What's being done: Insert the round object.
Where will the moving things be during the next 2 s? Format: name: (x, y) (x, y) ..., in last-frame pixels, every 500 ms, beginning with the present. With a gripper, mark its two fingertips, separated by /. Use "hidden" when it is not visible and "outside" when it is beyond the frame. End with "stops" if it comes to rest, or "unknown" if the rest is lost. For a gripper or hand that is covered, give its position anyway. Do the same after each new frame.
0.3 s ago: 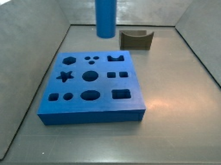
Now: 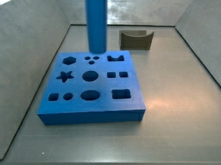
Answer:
blue cylindrical peg: (96, 17) (89, 31) (86, 45) (91, 57) (93, 65)
robot gripper: outside outside (73, 32)/(97, 33) (79, 45)/(102, 46) (82, 54)/(104, 55)

